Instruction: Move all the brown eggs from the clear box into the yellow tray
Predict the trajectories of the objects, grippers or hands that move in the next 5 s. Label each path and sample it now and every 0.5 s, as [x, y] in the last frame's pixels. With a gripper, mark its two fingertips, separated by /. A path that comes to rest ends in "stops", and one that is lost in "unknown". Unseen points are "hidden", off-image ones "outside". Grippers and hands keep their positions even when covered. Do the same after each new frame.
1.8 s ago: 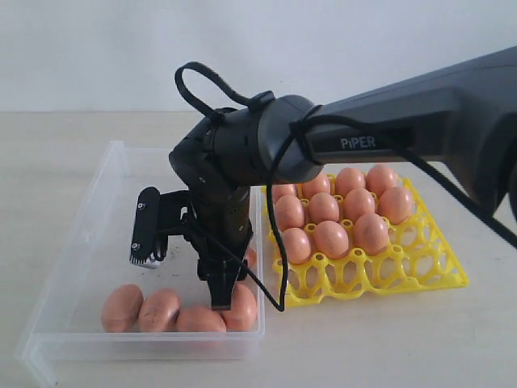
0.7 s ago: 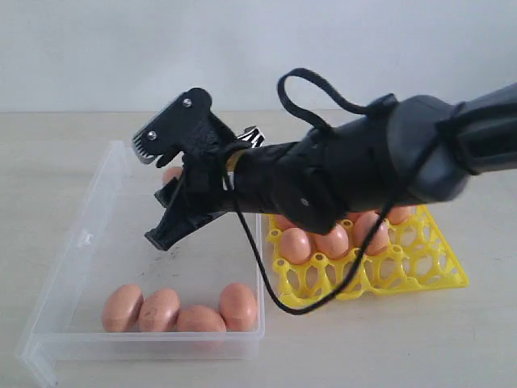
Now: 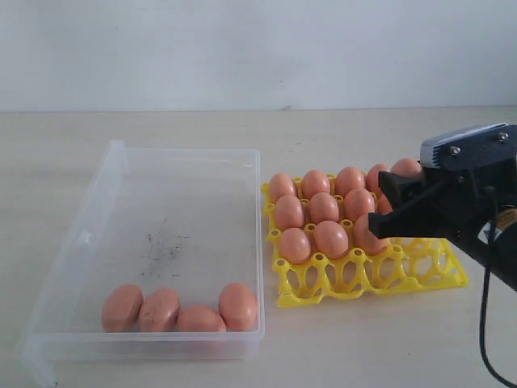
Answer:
brown egg: [406, 177] [399, 205] [408, 217] hidden [410, 232] [410, 232] [410, 232] [410, 232] [410, 232] [410, 232] hidden
robot's right gripper: [382, 179]/[414, 170] [381, 207]/[408, 199] [387, 215]/[415, 209] [385, 216]/[422, 209] [407, 142]/[439, 138] [261, 100]/[261, 100] [250, 166]/[250, 166] [141, 175]/[141, 175] [260, 58]/[260, 58] [204, 221]/[204, 221] [122, 279]/[131, 272]

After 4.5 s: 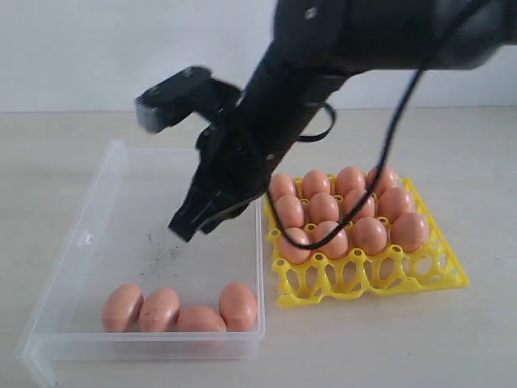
brown egg: [122, 308] [122, 308] [122, 308] [119, 309] [110, 312] [108, 304] [117, 279] [155, 258] [239, 242] [301, 238] [310, 246]
robot's right gripper: [204, 221]/[204, 221] [122, 279]/[131, 272] [87, 298]/[144, 280] [97, 319]/[151, 302] [72, 324]/[123, 309] [81, 321]/[130, 304] [94, 318]/[128, 301] [91, 224]/[125, 207] [179, 181]/[213, 165] [284, 253]/[314, 233] [296, 248]/[326, 232]

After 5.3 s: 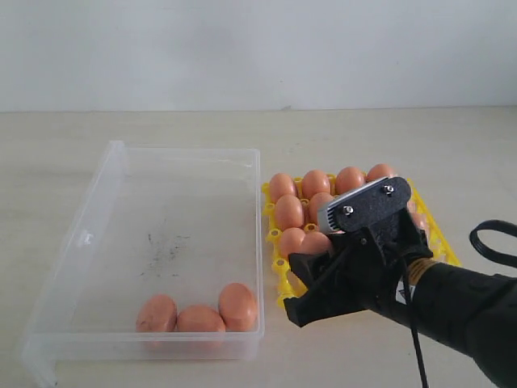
brown egg: [315, 251] [302, 253] [298, 258] hidden hidden hidden [308, 274] stops
brown egg: [238, 306] [238, 306] [238, 306] [238, 306] [238, 306] [240, 306] [241, 306] [246, 309] [252, 313] [256, 315] [255, 311]
clear plastic box: [161, 252] [161, 252] [161, 252] [161, 252] [161, 252] [162, 252] [162, 252] [167, 255] [172, 259] [178, 263] [178, 263]
robot's right gripper: [293, 263]/[322, 246] [283, 269]/[311, 253] [276, 264]/[305, 250] [280, 273]/[312, 259] [289, 257]/[321, 243] [236, 223]/[237, 223] [238, 290]/[251, 280] [220, 296]/[255, 270] [226, 321]/[260, 295] [230, 334]/[262, 306] [236, 332]/[258, 305]

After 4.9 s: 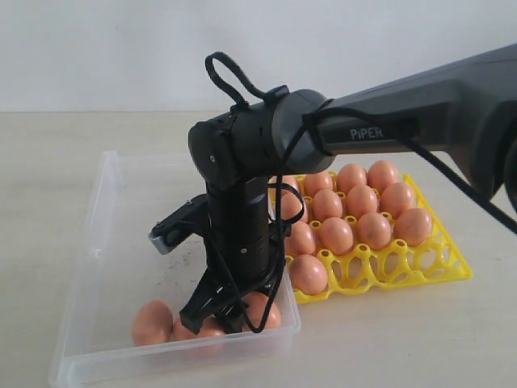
brown egg: [260, 313] [236, 303] [219, 293] [198, 267] [181, 218] [238, 214] [312, 222] [370, 230] [361, 238] [352, 245] [349, 252]
brown egg: [153, 324] [149, 324] [153, 325] [159, 324] [163, 325] stops
robot's right gripper: [232, 335]/[259, 303] [221, 323]/[244, 298] [194, 303]/[220, 282] [171, 270]/[198, 252] [147, 213]/[177, 198] [200, 174]/[234, 159] [355, 206]/[391, 195] [339, 233]/[371, 217] [317, 242]/[347, 228] [321, 244]/[351, 232] [323, 246]/[354, 235]

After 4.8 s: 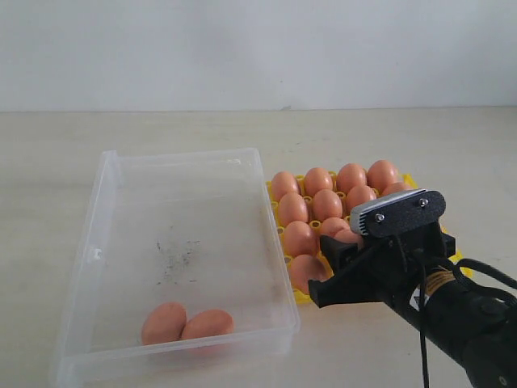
brown egg: [349, 248] [350, 257] [351, 265] stops
brown egg: [164, 325] [164, 325] [164, 325] [164, 325] [164, 325] [163, 325] [168, 325] [168, 291] [158, 242] hidden hidden
brown egg: [208, 330] [208, 330] [208, 330] [208, 330] [208, 330] [208, 330] [212, 329] [218, 329] stops
robot's right gripper: [323, 244]/[353, 232] [323, 247]/[354, 235] [266, 186]/[267, 186] [226, 202]/[226, 202] [183, 270]/[183, 270] [148, 310]/[190, 293] [144, 339]/[185, 329] [149, 285]/[182, 269] [137, 241]/[170, 220] [185, 215]/[220, 193] [373, 215]/[411, 202]

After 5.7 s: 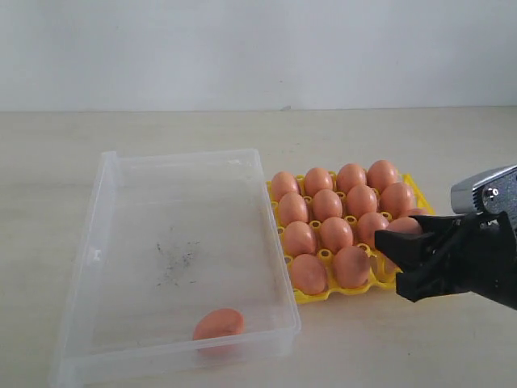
brown egg: [402, 237] [401, 250] [396, 257] [393, 260] stops
brown egg: [219, 330] [219, 330] [219, 330] [219, 330] [219, 330] [219, 330] [219, 330] [219, 330] [219, 330] [214, 324] [211, 319]
robot's right gripper: [379, 237]/[407, 223] [377, 257]/[404, 246] [375, 257]/[402, 245] [371, 252]/[407, 239] [358, 157]/[360, 155] [217, 123]/[217, 123] [349, 138]/[349, 138] [246, 281]/[246, 281] [241, 315]/[231, 271] [225, 341]/[213, 293] [204, 345]/[196, 298]

